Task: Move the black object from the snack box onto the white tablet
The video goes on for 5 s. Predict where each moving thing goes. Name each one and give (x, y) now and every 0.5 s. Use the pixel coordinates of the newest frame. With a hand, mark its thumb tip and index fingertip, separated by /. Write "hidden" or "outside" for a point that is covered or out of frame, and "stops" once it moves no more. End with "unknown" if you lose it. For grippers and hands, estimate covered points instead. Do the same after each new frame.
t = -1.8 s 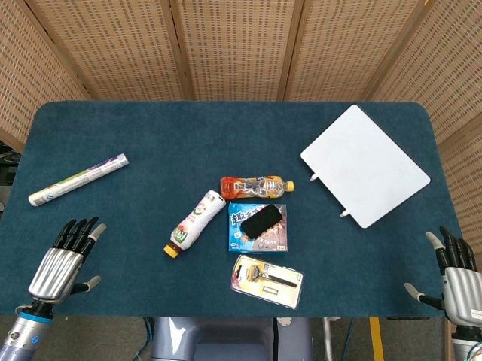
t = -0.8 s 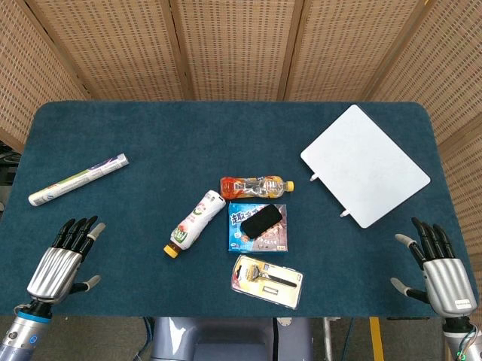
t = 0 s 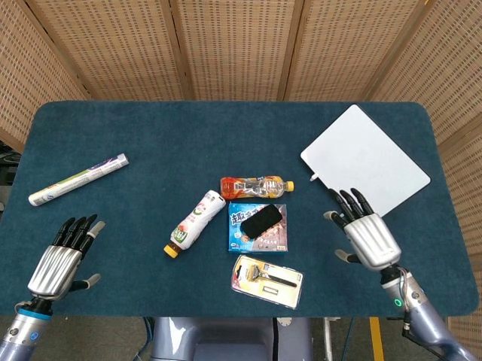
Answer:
left robot hand: (99, 275)/(104, 223) (99, 274)/(103, 222) (97, 273)/(101, 220) (95, 270)/(97, 217) stops
right robot hand: (336, 251)/(325, 215) (307, 240)/(295, 206) (287, 232)/(273, 201) (277, 229)/(259, 202) (270, 229)/(250, 204) (266, 229)/(245, 204) (265, 230)/(244, 205) (264, 231)/(245, 205) (264, 231)/(246, 207) (263, 232)/(248, 210) (264, 232)/(251, 213)

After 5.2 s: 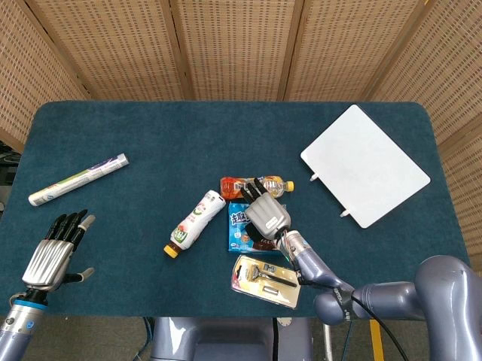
black eraser block: (264, 223) (268, 220) (289, 203) (335, 185) (363, 185) (363, 183) (367, 179) (370, 176) (372, 174) stops
left robot hand: (93, 269)/(94, 216) (93, 269)/(94, 216) (94, 270)/(95, 217) (96, 273)/(99, 219) stops
right robot hand: (264, 232)/(252, 214) (268, 229)/(256, 211) (289, 214)/(278, 194) (333, 197)/(327, 174) (361, 197)/(355, 174) (360, 195)/(353, 174) (362, 191)/(355, 170) (364, 188)/(358, 167) (365, 187)/(359, 166) stops

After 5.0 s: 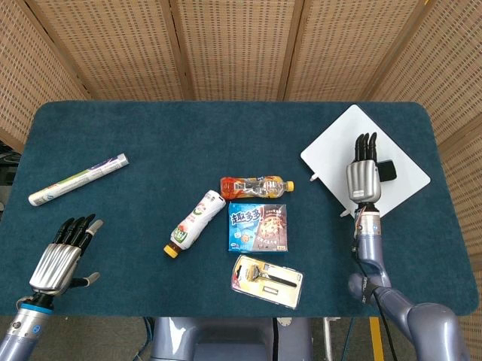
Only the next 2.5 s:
right robot hand: (366, 186)/(360, 164) (365, 186)/(359, 163) (364, 187)/(355, 160) (361, 189)/(352, 157) (361, 197)/(359, 155) (414, 229)/(427, 187)

